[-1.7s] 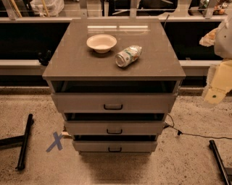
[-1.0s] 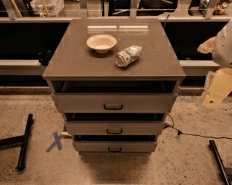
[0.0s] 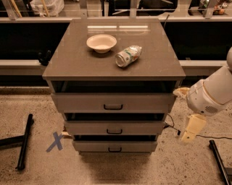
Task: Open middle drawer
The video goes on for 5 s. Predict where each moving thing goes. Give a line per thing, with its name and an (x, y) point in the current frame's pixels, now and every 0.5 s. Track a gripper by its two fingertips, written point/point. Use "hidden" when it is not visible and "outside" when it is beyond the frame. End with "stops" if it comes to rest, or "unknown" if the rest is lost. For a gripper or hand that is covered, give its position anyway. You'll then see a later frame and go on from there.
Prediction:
robot gripper: (174, 92)/(185, 143) (171, 100)/(180, 149) (168, 108)/(176, 155) (165, 111)/(173, 158) (156, 126)/(165, 169) (153, 128)/(161, 169) (149, 130)/(157, 170) (146, 130)/(155, 168) (144, 124)/(152, 162) (140, 120)/(148, 157) (137, 118)/(144, 152)

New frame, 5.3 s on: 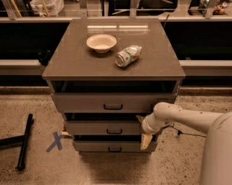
gray drawer with black handle: (114, 124) (114, 124) (114, 126) (114, 127) (114, 127) (114, 128) (114, 129) (114, 128) (114, 128) (114, 129) (114, 131)
robot gripper: (136, 116)/(142, 149) (137, 117)/(140, 147) (138, 121)/(139, 139) (138, 124)/(139, 134) (138, 125)/(139, 134) (138, 126)/(139, 135) (138, 127)/(139, 142) (140, 118)/(143, 151) (139, 118)/(143, 153) (137, 122)/(141, 154) (136, 129)/(140, 152)

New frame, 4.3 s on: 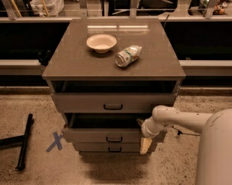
gray drawer with black handle: (114, 128) (114, 131) (114, 133) (114, 135) (114, 136) (114, 137) (114, 138) (114, 140) stops
robot gripper: (137, 120)/(142, 154) (137, 126)/(140, 153) (136, 133)/(138, 151) (136, 140)/(137, 152) (136, 141)/(137, 153) (137, 143)/(138, 155) (138, 146)/(139, 158) (139, 150)/(140, 163) (139, 151)/(140, 163) stops

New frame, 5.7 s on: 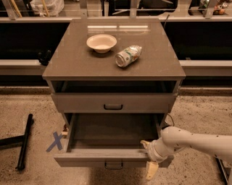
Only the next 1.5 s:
robot gripper: (141, 142)/(148, 180) (148, 133)/(155, 173) (155, 125)/(161, 166) (160, 119)/(165, 161)

